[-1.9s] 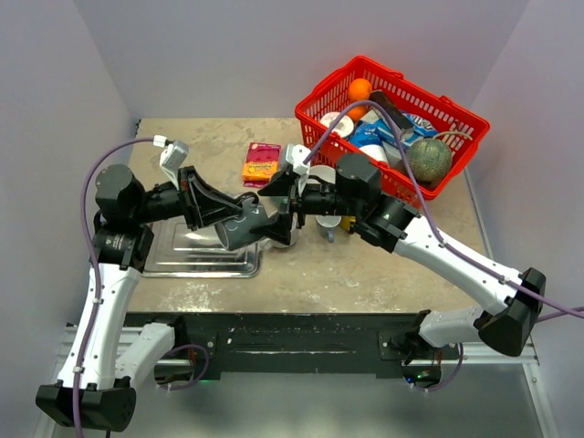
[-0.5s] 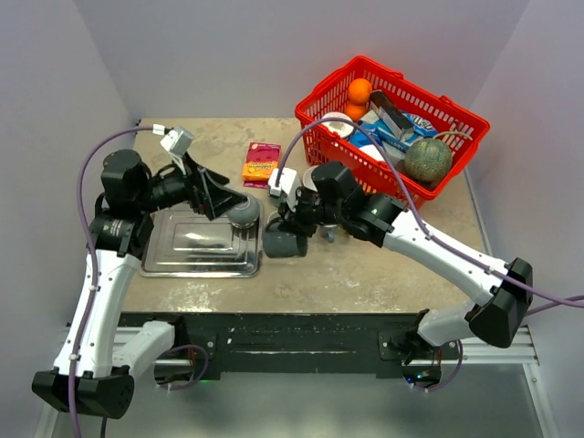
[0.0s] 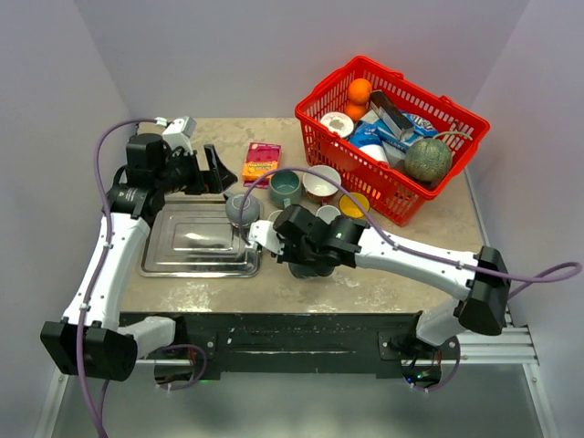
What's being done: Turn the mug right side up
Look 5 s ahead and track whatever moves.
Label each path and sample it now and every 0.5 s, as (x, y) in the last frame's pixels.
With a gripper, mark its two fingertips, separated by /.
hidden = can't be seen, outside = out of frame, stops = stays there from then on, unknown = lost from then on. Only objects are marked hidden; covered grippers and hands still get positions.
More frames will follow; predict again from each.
dark gray mug: (309, 261) (297, 266) (289, 266) stops
robot's left gripper: (209, 178)/(236, 178) (201, 177)/(229, 172) (202, 175)/(229, 168) (205, 177)/(232, 170) (203, 177)/(230, 170) (200, 202)/(224, 184) (206, 210)/(223, 185) (219, 199)/(234, 183) (226, 200)/(233, 193) (227, 198)/(231, 195) (230, 187)/(234, 185)
robot's right gripper: (297, 253)/(297, 248) (284, 268)/(283, 263) (275, 268)/(274, 264) (271, 271)/(269, 261) (266, 285)/(264, 250) (279, 218)/(304, 189) (283, 218)/(313, 198) (298, 217)/(329, 198) (302, 215)/(334, 197) (304, 214)/(335, 196) (292, 213)/(322, 195)

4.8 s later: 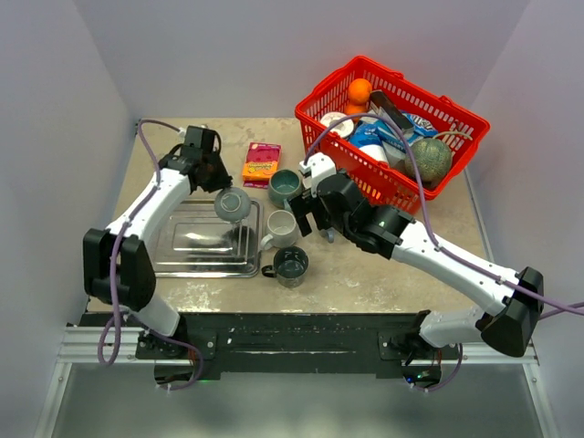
rounded blue-gray mug: (232, 203) (241, 221) (253, 229) (253, 236) (251, 236) (254, 231) (265, 227) (299, 232) (343, 247) (355, 265) (348, 266)
robot's left gripper: (226, 185)/(230, 183) (242, 197)/(245, 197) (256, 202)/(258, 205) (256, 209)/(256, 214) (256, 209)/(255, 215) (258, 203)/(258, 208) (261, 190)/(262, 212) (254, 177)/(266, 195) (249, 182)/(267, 192) (243, 183)/(263, 193) (236, 182)/(258, 194)
robot's right gripper: (299, 215)/(329, 197) (274, 205)/(296, 181) (260, 213)/(268, 184) (269, 225)/(267, 197) (267, 220)/(265, 198) (265, 209)/(264, 207) (269, 207)/(270, 203) (309, 211)/(311, 207) (352, 228)/(354, 224) (341, 259)/(342, 255) (332, 261)/(332, 257)

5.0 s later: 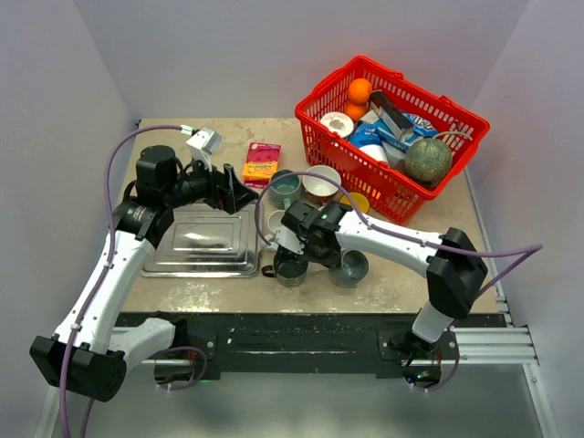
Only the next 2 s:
robot's left gripper: (236, 182)/(258, 194) (235, 182)/(257, 195) (231, 179)/(255, 193) (190, 165)/(224, 172) (167, 179)/(204, 182)
robot's right gripper: (332, 261)/(332, 257) (319, 263)/(323, 245) (313, 251)/(325, 219) (354, 186)/(395, 178) (398, 169)/(441, 178)

